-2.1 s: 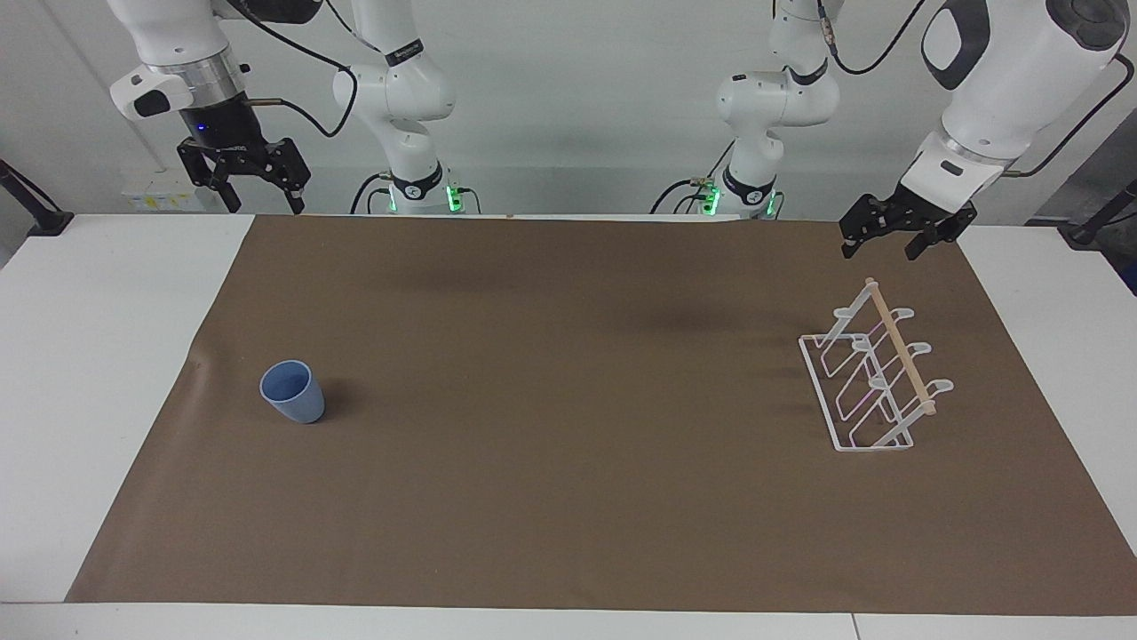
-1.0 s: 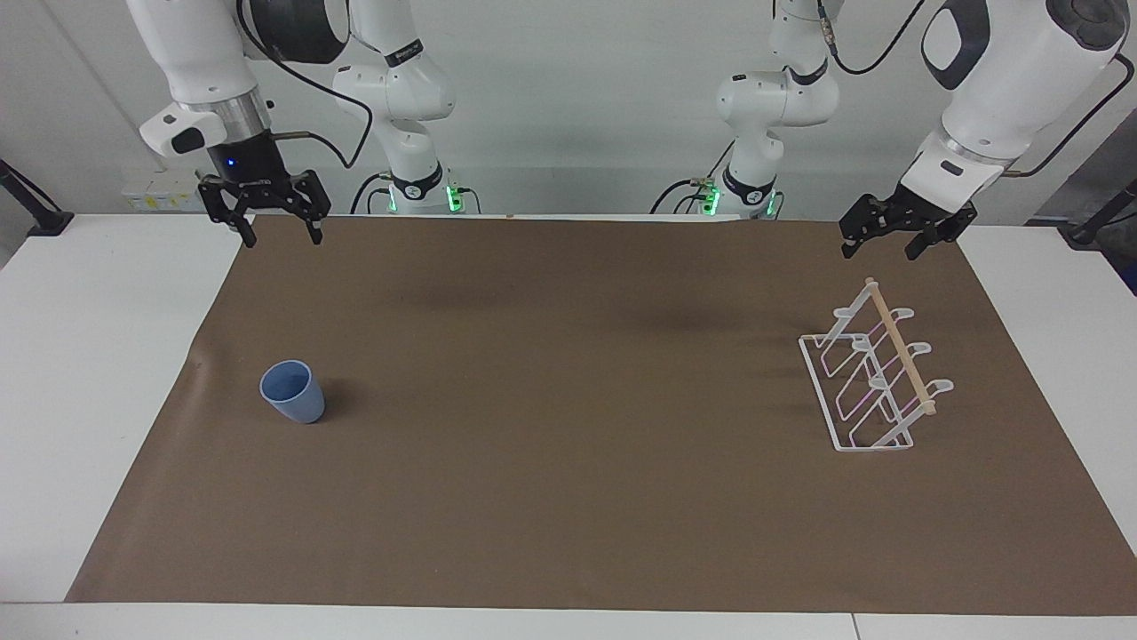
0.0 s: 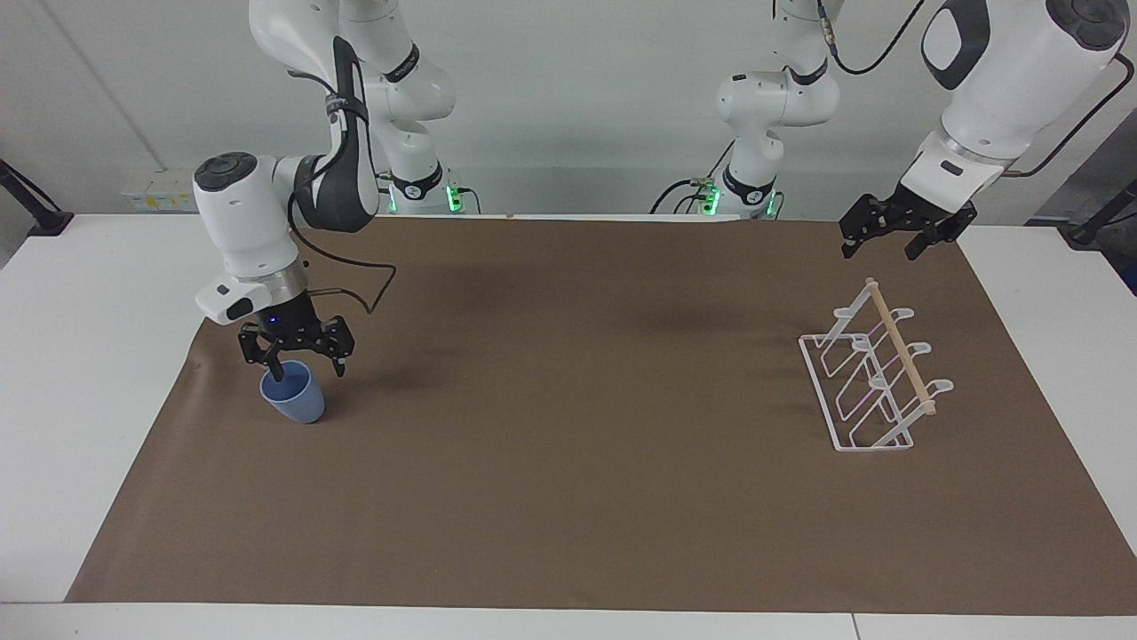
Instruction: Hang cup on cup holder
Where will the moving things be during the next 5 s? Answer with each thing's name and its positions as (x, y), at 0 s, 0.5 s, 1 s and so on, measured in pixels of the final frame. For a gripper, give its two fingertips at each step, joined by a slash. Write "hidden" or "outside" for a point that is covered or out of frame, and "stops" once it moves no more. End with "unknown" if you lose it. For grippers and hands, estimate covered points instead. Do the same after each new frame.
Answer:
blue cup: (293, 391) (293, 391) (292, 392) (291, 392) (287, 369) (287, 298) (321, 262) (413, 254) (545, 229) (635, 206) (674, 204)
robot's left gripper: (851, 252)/(910, 252) (851, 252)/(910, 252) (851, 252)/(910, 252) (851, 252)/(910, 252) (851, 252)/(910, 252) (851, 252)/(910, 252) (851, 252)/(910, 252) (851, 252)/(910, 252) (848, 248)/(905, 247) (808, 251)/(832, 221) (789, 252)/(781, 206)
robot's right gripper: (284, 381)/(340, 377) (290, 396)/(344, 392) (299, 399)/(330, 397) (312, 396)/(315, 396) (305, 372)/(308, 372) (315, 288)/(319, 287) (370, 245)/(373, 244) (495, 236)/(499, 235) (600, 197)/(604, 195) (674, 186)/(677, 184) (697, 179)/(700, 177)

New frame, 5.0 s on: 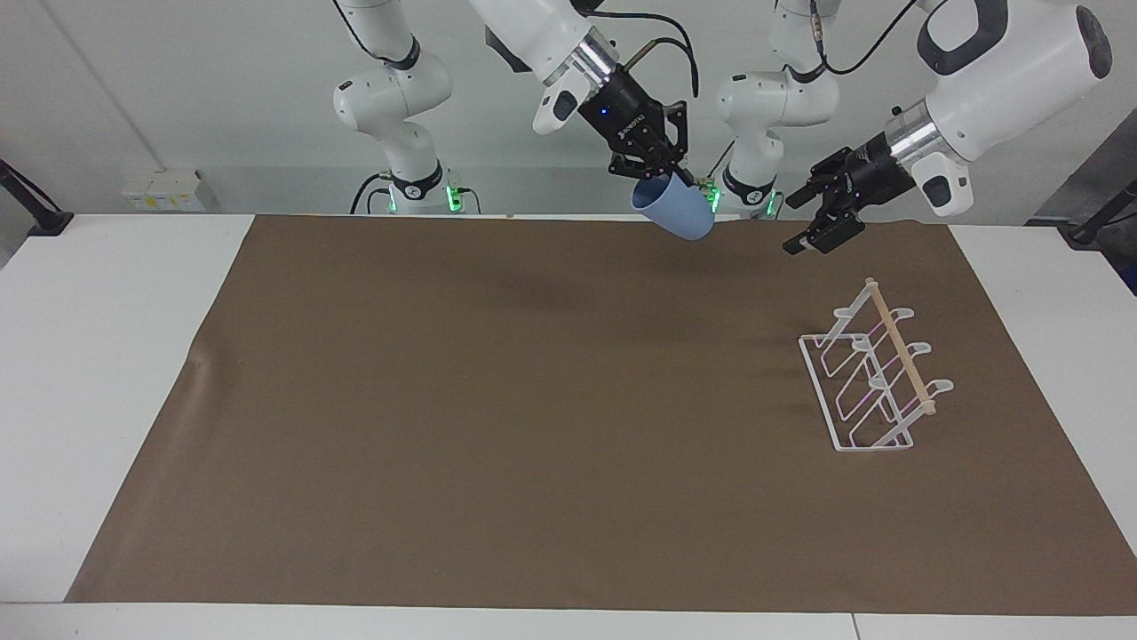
blue cup: (673, 204) (691, 199) (700, 215) (700, 215) (700, 215) (698, 212) (700, 212) (716, 216) (774, 238) (870, 270) (896, 307)
robot's left gripper: (789, 252)/(781, 206) (760, 247)/(750, 200) (751, 241)/(745, 193) (728, 236)/(723, 189) (718, 238)/(713, 192) (711, 239)/(707, 203) (713, 237)/(709, 202) (739, 245)/(735, 211) (807, 264)/(803, 232) (888, 289)/(888, 258) (909, 328)/(920, 293)
robot's right gripper: (696, 180)/(699, 177) (714, 198)/(717, 195) (715, 198)/(718, 196) (715, 197)/(718, 195) (715, 198)/(718, 196) (715, 196)/(718, 194) (716, 195)/(719, 193) (690, 212)/(726, 188) (653, 238)/(697, 208) (568, 281)/(608, 250) (405, 308)/(447, 283)

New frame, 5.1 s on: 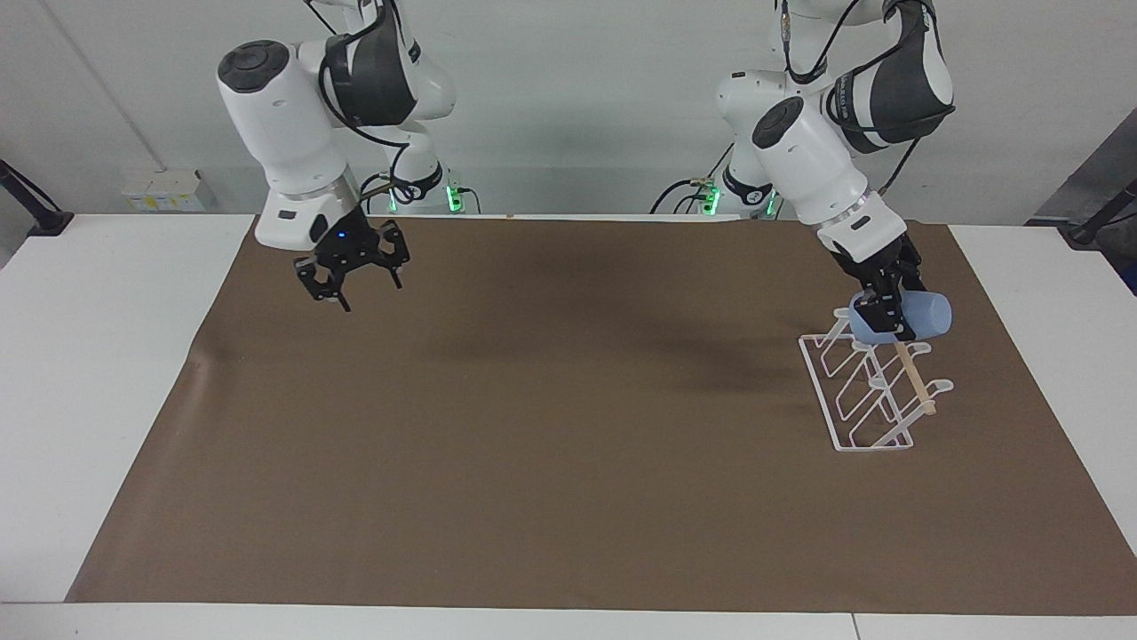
blue cup: (901, 316) (911, 334) (913, 343) (917, 362) (913, 364) (904, 366) (898, 367) (888, 375) (854, 400) stops
robot's left gripper: (912, 334)/(924, 298) (924, 352)/(936, 315) (928, 364)/(940, 328) (930, 380)/(942, 343) (928, 384)/(939, 347) (916, 382)/(927, 345) (911, 381)/(922, 345) (905, 385)/(918, 340) (883, 382)/(896, 337) (875, 352)/(903, 317) (861, 312)/(907, 290)
robot's right gripper: (352, 307)/(398, 286) (285, 243)/(336, 239) (271, 196)/(329, 194) (256, 200)/(319, 200) (246, 194)/(310, 194) stops

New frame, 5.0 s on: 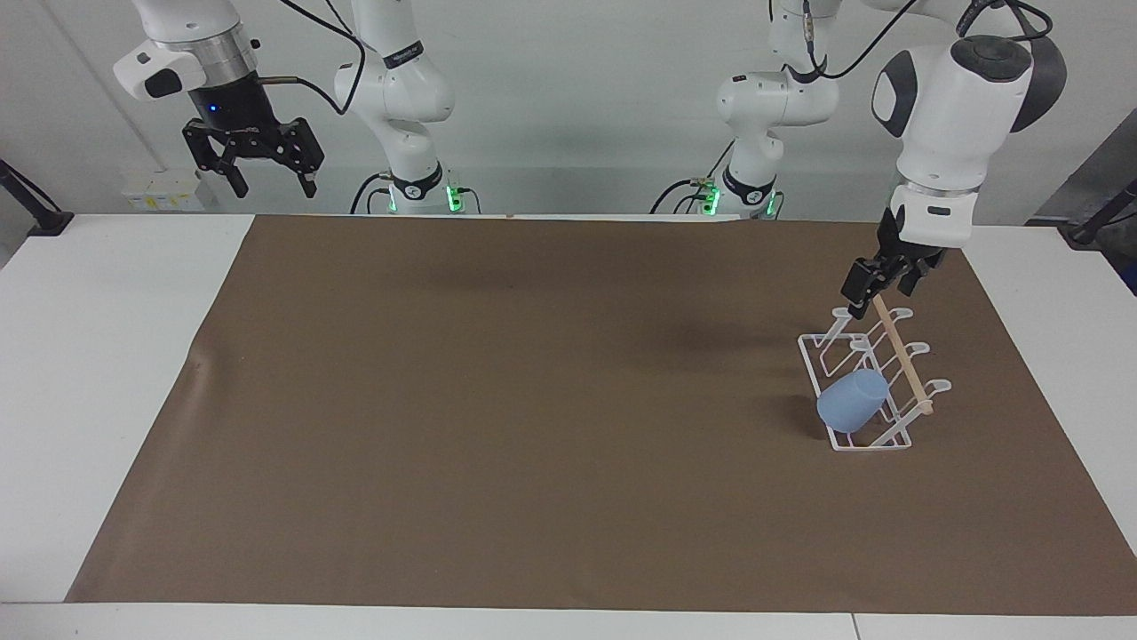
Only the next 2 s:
robot's left gripper: (860, 313)/(906, 291) (878, 262)/(937, 252) (863, 232)/(923, 229) (867, 224)/(928, 222) (867, 223)/(928, 223)

